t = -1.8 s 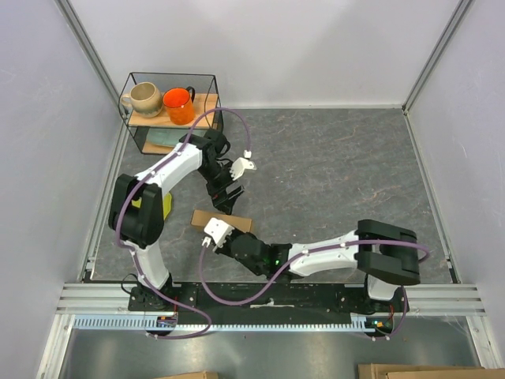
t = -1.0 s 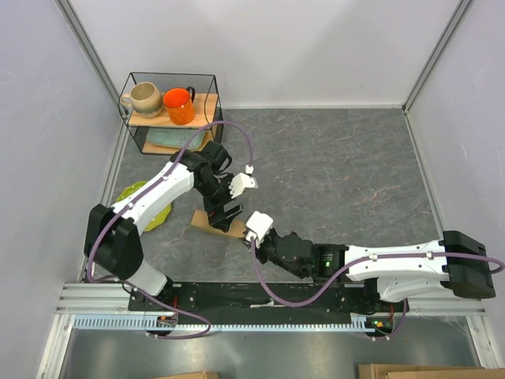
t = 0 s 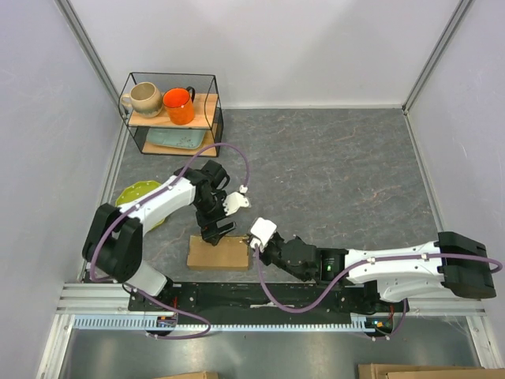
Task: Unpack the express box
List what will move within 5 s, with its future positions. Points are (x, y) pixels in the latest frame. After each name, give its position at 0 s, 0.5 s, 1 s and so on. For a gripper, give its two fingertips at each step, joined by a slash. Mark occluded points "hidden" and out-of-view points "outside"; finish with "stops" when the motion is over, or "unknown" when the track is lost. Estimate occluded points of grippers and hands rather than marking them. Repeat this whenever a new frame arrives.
brown cardboard box: (218, 253) (218, 251) (218, 250) (218, 250) (218, 250) (218, 249) (217, 246) (217, 243) (217, 239) (216, 236) (216, 235)
yellow utility knife: (257, 241) (256, 237) (255, 235) (250, 244) (246, 251) stops
robot's left gripper: (210, 222)/(216, 243) (212, 213)/(218, 234) (213, 210)/(220, 229) (209, 198)/(219, 218) (213, 213)/(221, 231) (217, 220)/(223, 236) (218, 222)/(224, 237) (220, 220)/(223, 229) (221, 213)/(225, 221) stops
robot's right gripper: (244, 237)/(246, 235) (244, 241)/(246, 239) (250, 231)/(251, 230) (251, 238)/(252, 237) (241, 249)/(242, 249) stops

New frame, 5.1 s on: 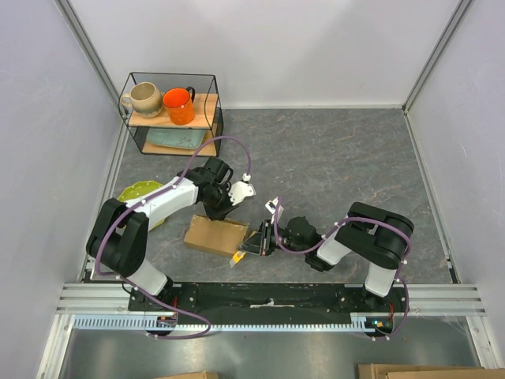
brown cardboard box: (216, 235) (216, 237) (219, 197) (221, 203) (224, 210) (226, 216) (227, 217) (231, 215) (244, 208) (250, 206) (250, 210)
yellow utility knife: (245, 249) (245, 249) (261, 226) (278, 217) (295, 208) (310, 200) (306, 198) (308, 200) (308, 200) hidden hidden
robot's left gripper: (222, 216)/(222, 219) (221, 220)/(221, 220) (215, 186)/(215, 186) (216, 199)/(216, 199) (223, 212)/(223, 212) (230, 199)/(230, 199) (231, 201)/(231, 201) (233, 200)/(233, 200) (245, 191)/(245, 191) (249, 196)/(249, 196) (250, 195)/(250, 195)
robot's right gripper: (238, 247)/(239, 247) (239, 247)/(240, 247) (252, 225)/(253, 224) (281, 208)/(283, 207) (285, 213)/(288, 213) (312, 191)/(314, 192) (298, 184)/(313, 193) (317, 190)/(339, 195) (281, 223)/(292, 208) (275, 218)/(284, 198) (264, 217)/(268, 203)

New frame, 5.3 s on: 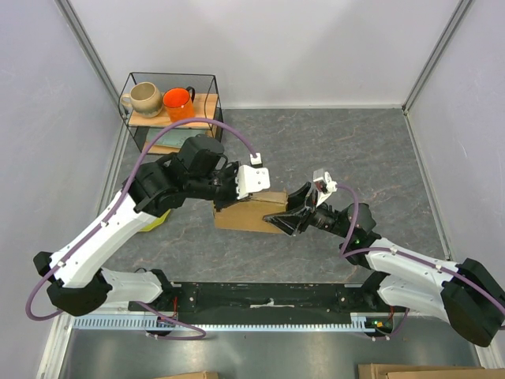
brown cardboard box: (250, 212) (244, 218) (241, 220) (242, 221) (243, 221) (244, 221) (240, 227) (237, 226) (235, 224) (236, 235) (246, 236)
robot's left gripper: (250, 193)/(251, 200) (254, 177)/(258, 212) (258, 180)/(260, 215) (256, 180)/(259, 215) (252, 178)/(257, 212) (249, 177)/(255, 205) (251, 193)/(253, 213) (252, 201)/(253, 207) (252, 192)/(252, 195) (247, 185)/(253, 214) (233, 204)/(235, 231)
robot's right gripper: (264, 216)/(267, 203) (261, 220)/(264, 207) (257, 224)/(260, 212) (254, 228)/(257, 216) (254, 229)/(257, 217) (254, 225)/(260, 214) (251, 230)/(257, 219) (247, 228)/(254, 217) (245, 235)/(251, 222) (246, 244)/(252, 229) (253, 242)/(259, 226)

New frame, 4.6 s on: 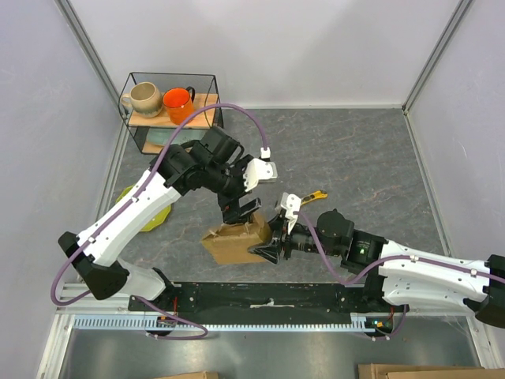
brown cardboard box: (237, 240) (249, 235) (255, 222) (254, 219) (251, 219) (250, 218) (249, 219) (248, 215) (247, 213) stops
robot's left gripper: (246, 192)/(250, 221) (228, 202)/(231, 231) (225, 204)/(229, 233) (226, 187)/(231, 217) (219, 184)/(224, 216) (213, 177)/(220, 208) (217, 181)/(224, 212) (220, 185)/(227, 211) (225, 190)/(228, 200) (229, 200)/(229, 201) (219, 202)/(219, 202)
robot's right gripper: (248, 248)/(253, 232) (254, 237)/(261, 221) (256, 223)/(264, 208) (255, 216)/(262, 201) (254, 221)/(261, 205) (254, 222)/(260, 206) (253, 222)/(259, 206) (250, 222)/(257, 207) (255, 216)/(263, 202) (256, 217)/(264, 203) (252, 225)/(257, 208)

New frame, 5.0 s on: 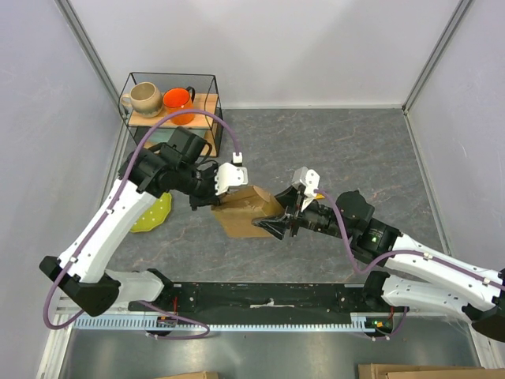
brown cardboard box: (248, 212) (247, 206) (245, 201) (251, 197) (259, 199) (251, 206) (251, 206) (251, 201) (251, 194) stops
small purple toy figure: hidden hidden (241, 215) (241, 206) (249, 206) (237, 207) (240, 207) (240, 206) stops
robot's left gripper: (220, 201)/(220, 201) (218, 200)/(218, 200) (209, 194)/(209, 194) (222, 193)/(222, 193) (230, 196)/(230, 197) (223, 201)/(224, 208) (223, 181)/(228, 205) (203, 163)/(214, 187) (212, 188)/(221, 208) (218, 175)/(231, 188) (223, 173)/(236, 183)
robot's right gripper: (252, 221)/(258, 205) (251, 238)/(257, 212) (272, 225)/(288, 198) (262, 241)/(277, 218) (252, 234)/(270, 214) (255, 223)/(276, 208) (251, 215)/(273, 202) (249, 191)/(273, 181) (242, 179)/(266, 170) (247, 200)/(268, 190) (240, 206)/(259, 194)

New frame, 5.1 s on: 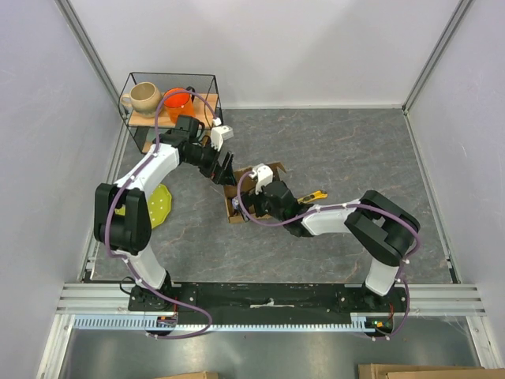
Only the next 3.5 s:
small purple toy figure: (238, 203) (238, 203) (238, 204) hidden hidden hidden (311, 228) (310, 224)
robot's left gripper: (223, 173)/(236, 184) (226, 175)/(239, 184) (226, 178)/(239, 187) (225, 177)/(237, 186) (221, 179)/(234, 190) (220, 180)/(232, 192) (211, 179)/(225, 191) (195, 173)/(212, 186)
robot's right gripper: (238, 206)/(257, 194) (233, 206)/(248, 196) (233, 205)/(246, 196) (240, 190)/(254, 181) (294, 202)/(310, 198) (301, 216)/(317, 214) (297, 203)/(323, 203) (291, 183)/(319, 180)

